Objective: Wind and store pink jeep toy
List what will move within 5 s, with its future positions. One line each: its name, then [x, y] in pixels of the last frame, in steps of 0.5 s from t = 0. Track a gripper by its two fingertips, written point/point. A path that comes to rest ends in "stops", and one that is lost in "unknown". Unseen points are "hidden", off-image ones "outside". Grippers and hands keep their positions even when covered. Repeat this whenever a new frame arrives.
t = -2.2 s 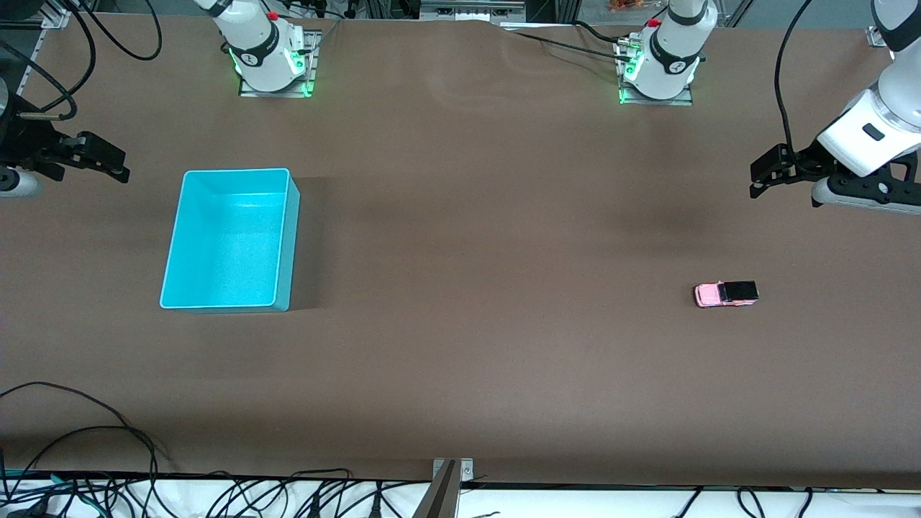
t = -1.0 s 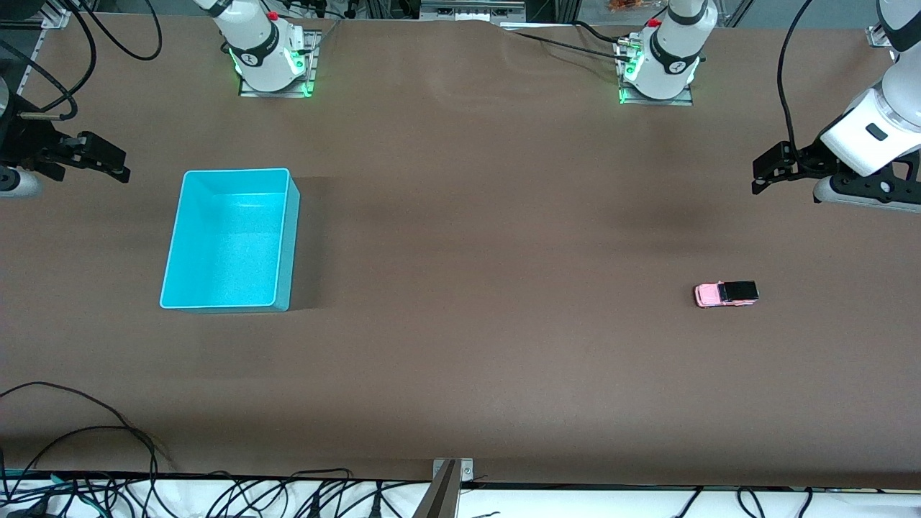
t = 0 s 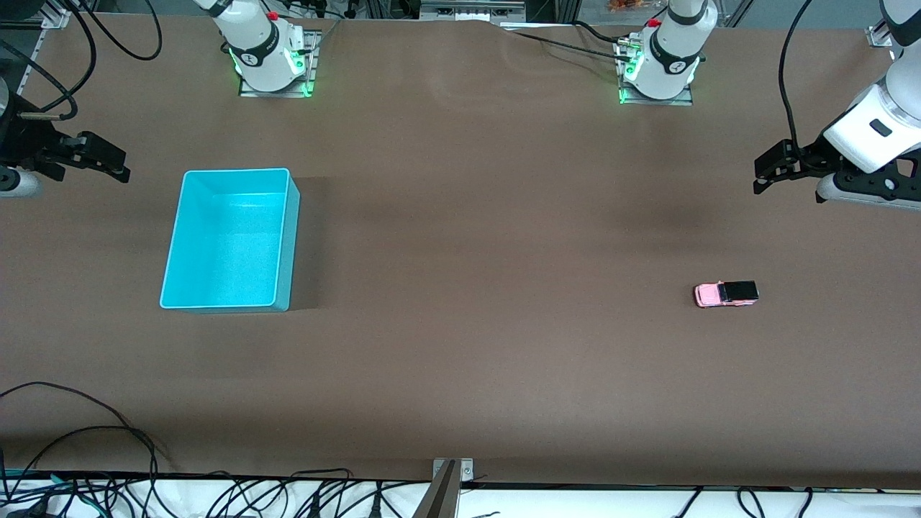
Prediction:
robot's left gripper: [758, 188]/[815, 196] [757, 184]/[813, 192] [757, 182]/[813, 190] [748, 175]/[802, 192] [751, 185]/[789, 222] [770, 242]/[790, 286] [752, 279]/[761, 318] [734, 272]/[741, 310] [732, 273]/[736, 307] [727, 282]/[728, 302] [725, 283]/[725, 303]

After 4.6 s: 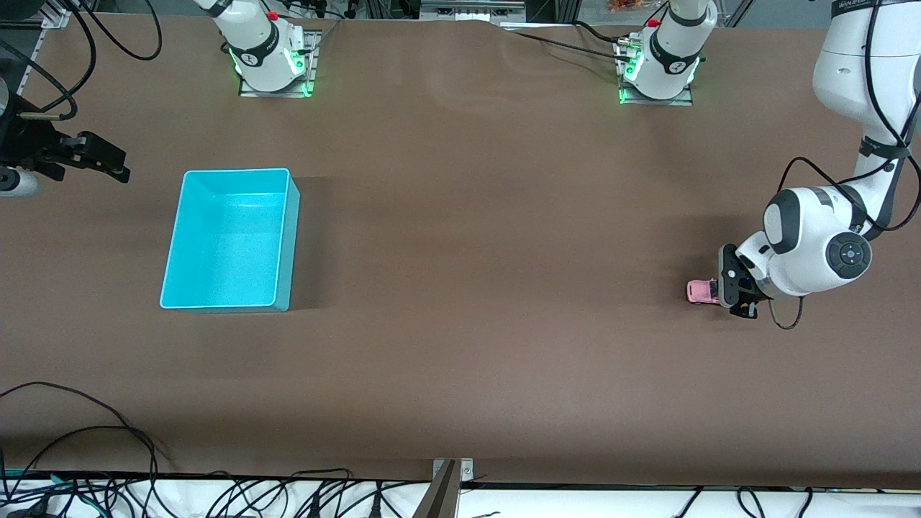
pink toy jeep: [718, 291] [722, 291] [777, 283] [800, 281] [777, 281] [724, 279] [644, 276] [548, 273] [455, 270] [372, 266] [327, 264]
robot's left gripper: [724, 283]/[725, 303] [729, 283]/[729, 302] [782, 274]/[785, 294] [804, 269]/[807, 293] [844, 256]/[849, 297] [841, 251]/[846, 294] [829, 241]/[836, 285] [812, 232]/[822, 279] [786, 184]/[813, 229] [780, 195]/[820, 231] [752, 201]/[797, 226]

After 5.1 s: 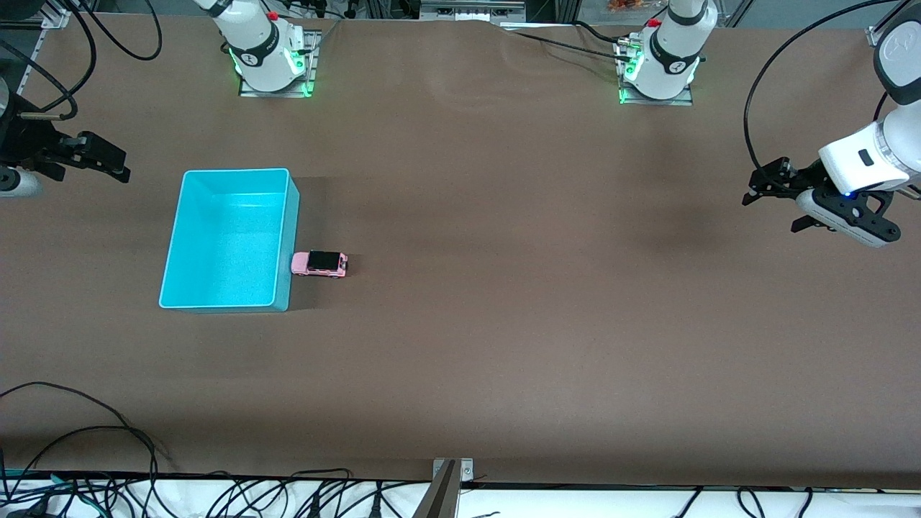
pink toy jeep: [319, 263] [319, 263] [319, 263] [319, 263] [319, 263] [319, 263] [319, 263] [318, 266] hidden [213, 230] [217, 223]
robot's left gripper: [747, 201]/[791, 225] [747, 191]/[793, 212] [745, 178]/[795, 193] [768, 189]/[820, 204] [803, 186]/[862, 202] [806, 181]/[866, 192] [807, 174]/[866, 191] [810, 176]/[867, 192] stops
robot's right gripper: [65, 175]/[124, 177] [85, 176]/[145, 175] [152, 188]/[209, 172] [221, 243]/[250, 201] [290, 266]/[301, 224] [316, 272]/[324, 234] [319, 275]/[324, 242] [321, 275]/[323, 257] [308, 269]/[311, 248] [235, 252]/[237, 229] [217, 233]/[216, 211]

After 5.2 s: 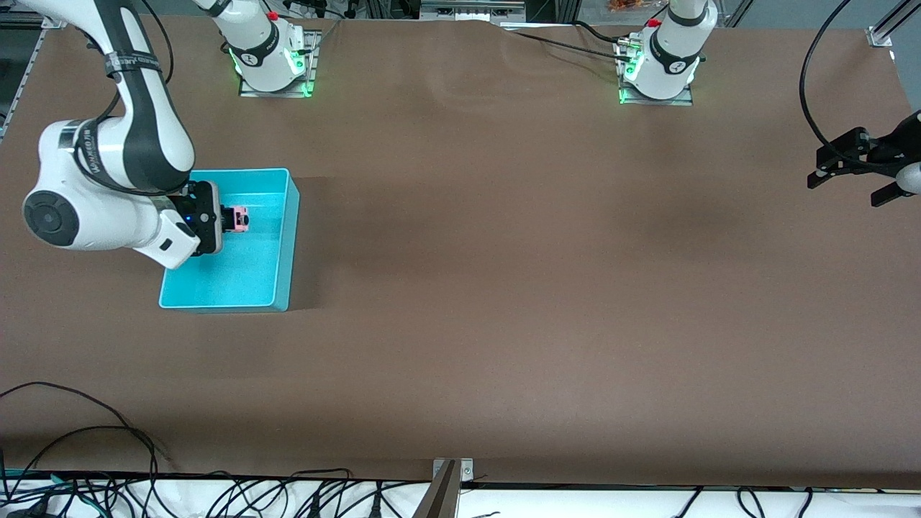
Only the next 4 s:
pink toy jeep: [220, 219] [237, 214] [243, 214] stops
robot's right gripper: [219, 229]/[218, 208] [238, 221]/[237, 203] [243, 222]/[242, 204] [234, 237]/[234, 200] [178, 250]/[193, 206] [108, 240]/[156, 208] [74, 210]/[131, 200] [44, 198]/[106, 194] [51, 170]/[112, 167]

